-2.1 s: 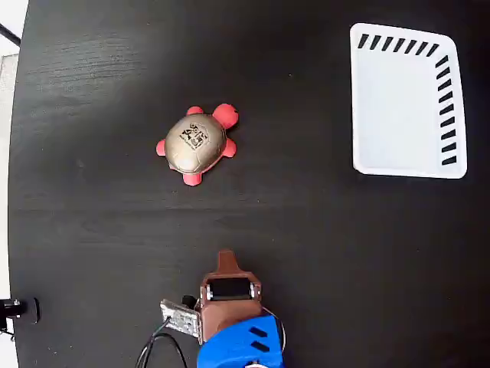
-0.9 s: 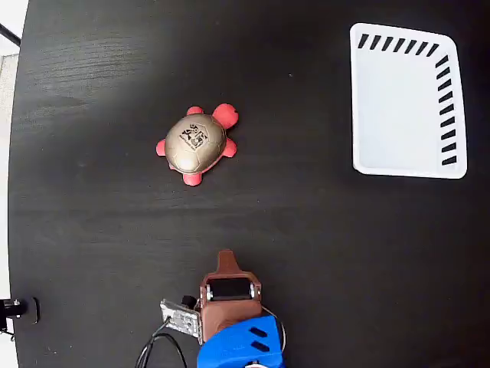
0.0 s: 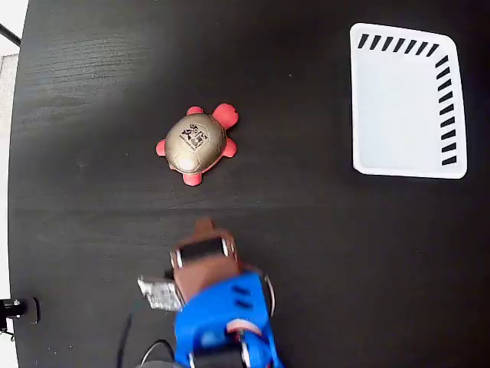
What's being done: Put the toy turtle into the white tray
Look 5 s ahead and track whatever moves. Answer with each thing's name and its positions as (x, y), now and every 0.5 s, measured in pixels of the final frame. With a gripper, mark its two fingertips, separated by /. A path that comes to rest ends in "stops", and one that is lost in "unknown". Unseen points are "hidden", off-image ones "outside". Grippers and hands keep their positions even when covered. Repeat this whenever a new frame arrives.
red toy turtle with gold shell: (197, 143) (197, 143) (197, 143) (197, 143) (197, 143) (197, 143) (197, 142) (196, 141) (195, 139) (196, 138) (205, 135)
brown gripper on blue arm: (205, 223)/(204, 219) (196, 185)/(193, 178) (196, 164)/(186, 146) (204, 161)/(177, 120) (208, 169)/(167, 113) (210, 168)/(170, 112) (210, 167)/(172, 113) (210, 165)/(173, 114) (209, 164)/(176, 115) (207, 162)/(182, 116) (213, 159)/(193, 113)

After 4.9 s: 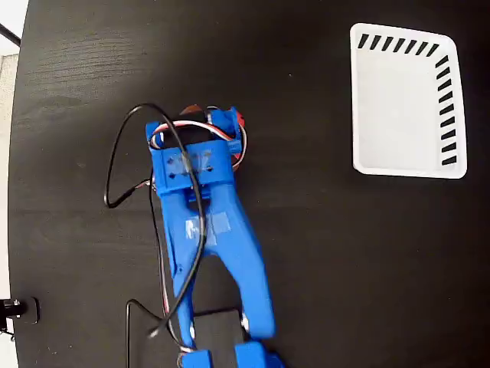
red toy turtle with gold shell: (201, 137) (225, 120) (250, 103) (353, 96) (420, 97) (416, 105) (414, 107) (410, 105) stops
brown gripper on blue arm: (210, 161)/(190, 115) (232, 145)/(216, 97) (254, 129)/(243, 79) (348, 120)/(356, 75) (409, 119)/(430, 77) (406, 124)/(425, 83) (405, 127)/(425, 84) (404, 127)/(428, 75) (382, 119)/(404, 67) (327, 100)/(339, 60) (271, 82)/(274, 52)

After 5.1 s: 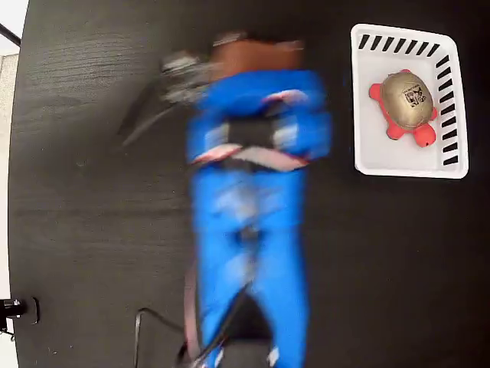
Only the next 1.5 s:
brown gripper on blue arm: (256, 77)/(256, 50) (206, 122)/(204, 115) (229, 199)/(229, 195) (234, 238)/(234, 234)

